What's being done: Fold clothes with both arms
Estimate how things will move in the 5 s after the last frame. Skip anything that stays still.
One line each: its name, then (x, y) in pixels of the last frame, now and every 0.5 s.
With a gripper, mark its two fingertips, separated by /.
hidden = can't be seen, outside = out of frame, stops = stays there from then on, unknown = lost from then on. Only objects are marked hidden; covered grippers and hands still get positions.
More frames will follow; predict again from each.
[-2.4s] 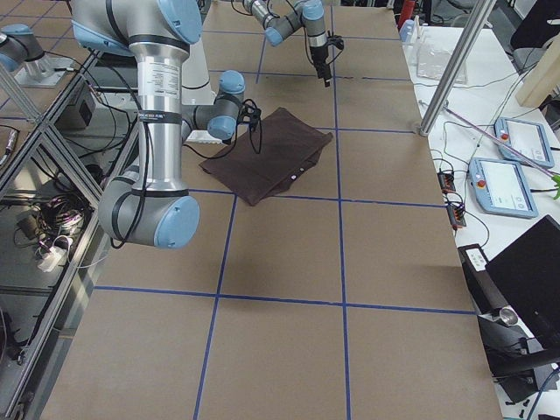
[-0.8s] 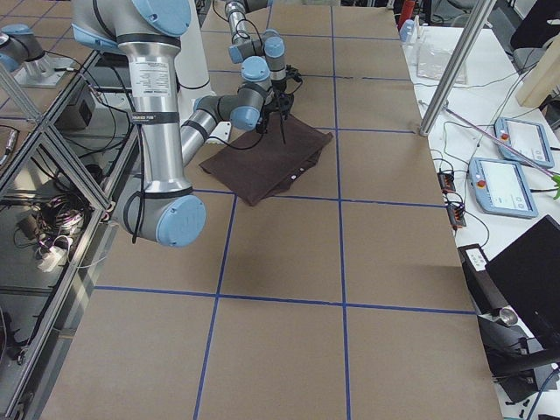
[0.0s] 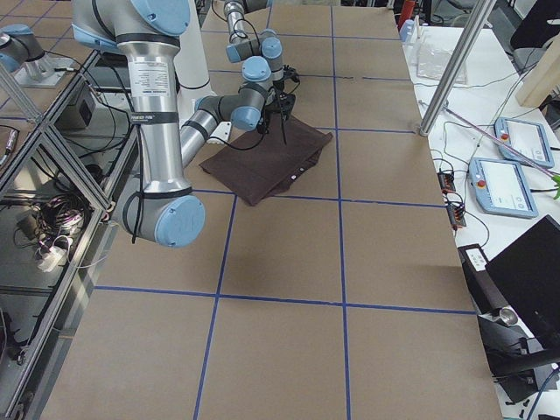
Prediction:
dark brown shirt: (268, 156) (277, 149) (286, 142) (300, 138) (314, 135) (317, 134) stops
robot's left gripper: (278, 111)/(279, 113) (283, 110)/(283, 110) (308, 98)/(309, 98) (338, 94)/(338, 94) (360, 107)/(360, 107) (366, 105)/(367, 107) (360, 84)/(364, 92) (345, 69)/(349, 77) (338, 67)/(342, 75) stops
robot's right gripper: (275, 112)/(267, 132) (276, 114)/(268, 133) (277, 114)/(269, 134) (280, 117)/(272, 137) (282, 117)/(274, 136) (286, 119)/(277, 139) (293, 122)/(287, 139) (292, 128)/(288, 142) (273, 134)/(270, 147) (267, 140)/(264, 152) (265, 142)/(263, 154)

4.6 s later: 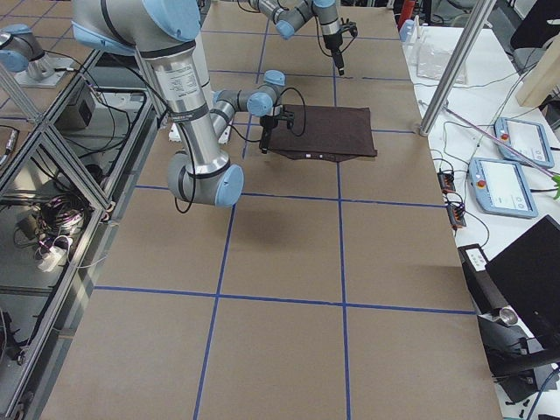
robot's left gripper: (337, 67)/(341, 75) (337, 66)/(341, 75) (334, 63)/(337, 71) (332, 63)/(335, 71) (331, 62)/(334, 70) (310, 76)/(314, 83) (272, 95)/(279, 103) (264, 98)/(271, 107) stops
robot's right gripper: (266, 141)/(264, 153) (265, 143)/(263, 155) (265, 145)/(263, 156) (267, 153)/(265, 165) (270, 153)/(268, 166) (282, 128)/(281, 143) (283, 118)/(282, 134) stops

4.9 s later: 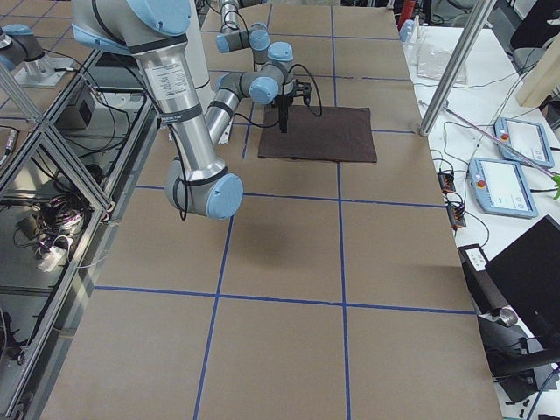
robot's right gripper: (285, 116)/(284, 132) (285, 116)/(284, 132) (285, 116)/(284, 132) (285, 115)/(284, 132) (286, 115)/(285, 132) (286, 116)/(284, 132) (280, 118)/(274, 134) (271, 124)/(261, 137) (270, 130)/(260, 143) (271, 137)/(260, 150) (271, 142)/(260, 155)

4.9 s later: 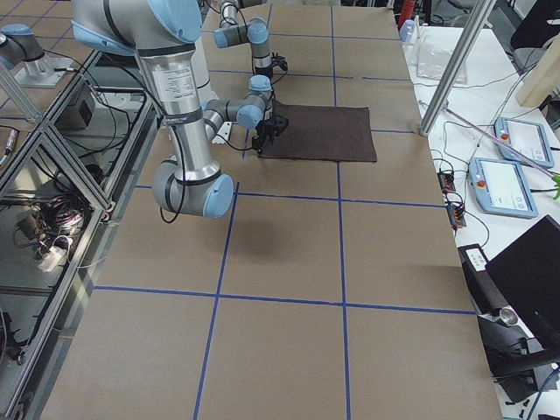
dark brown shirt: (318, 134) (318, 134) (318, 134) (318, 133) (317, 132) (316, 131) (314, 131) (294, 124) (292, 123) (299, 123) (308, 123)
robot's left gripper: (269, 102)/(269, 102) (269, 102)/(269, 102) (269, 102)/(269, 102) (269, 102)/(270, 102) (269, 102)/(270, 102) (270, 101)/(270, 102) (267, 96)/(267, 97) (246, 86)/(246, 87) (246, 79)/(247, 79) (288, 75)/(288, 76) (306, 81)/(307, 81)
robot's right gripper: (271, 141)/(260, 154) (270, 145)/(259, 157) (269, 147)/(260, 157) (268, 148)/(260, 156) (268, 147)/(264, 152) (270, 145)/(269, 146) (268, 139)/(267, 140) (257, 129)/(257, 130) (267, 124)/(266, 124) (299, 120)/(298, 120) (326, 125)/(326, 126)

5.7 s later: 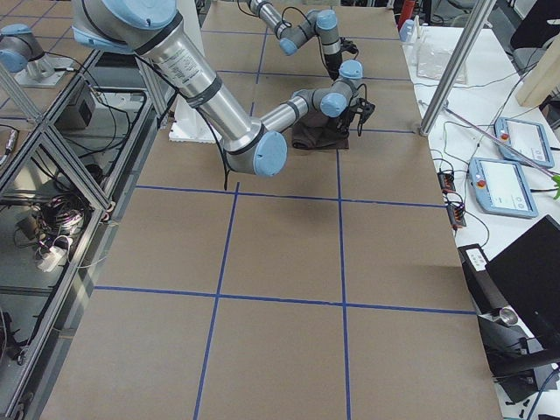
robot's left gripper: (338, 89)/(338, 89) (363, 73)/(369, 78) (359, 67)/(366, 74) (352, 61)/(359, 68) (351, 61)/(358, 68) (350, 61)/(358, 68) (350, 61)/(358, 68) (350, 60)/(358, 67) (350, 60)/(357, 67) (350, 60)/(358, 66) (347, 53)/(352, 60)
robot's right gripper: (345, 132)/(344, 133) (369, 136)/(363, 146) (359, 122)/(352, 138) (321, 111)/(316, 124) (307, 116)/(306, 127) (307, 122)/(307, 128) (307, 127)/(307, 127) (317, 127)/(317, 127) (343, 136)/(343, 136) (356, 141)/(357, 147) (367, 133)/(371, 149)

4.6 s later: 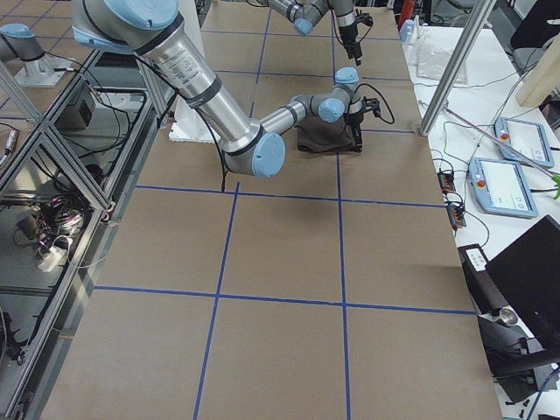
robot's left gripper: (351, 59)/(358, 65) (346, 51)/(349, 58) (349, 29)/(346, 39) outside outside outside outside outside outside stops
robot's right gripper: (357, 139)/(359, 147) (370, 132)/(374, 149) (358, 152)/(366, 171) (321, 212)/(332, 239) (302, 232)/(308, 262) (298, 239)/(303, 270) (296, 258)/(298, 291) (301, 264)/(300, 296) (303, 275)/(302, 307) (306, 279)/(305, 310) (309, 276)/(308, 307)

